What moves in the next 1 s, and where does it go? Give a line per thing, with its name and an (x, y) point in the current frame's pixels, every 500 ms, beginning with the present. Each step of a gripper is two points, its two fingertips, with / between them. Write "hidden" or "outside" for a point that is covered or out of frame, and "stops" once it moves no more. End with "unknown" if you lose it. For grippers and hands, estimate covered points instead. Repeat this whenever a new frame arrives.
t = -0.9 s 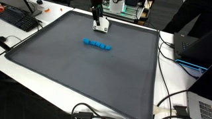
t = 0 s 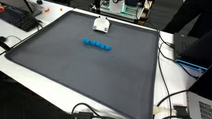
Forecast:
gripper: (98, 8)/(99, 14) (95, 2)/(100, 7) outside/(103, 4)

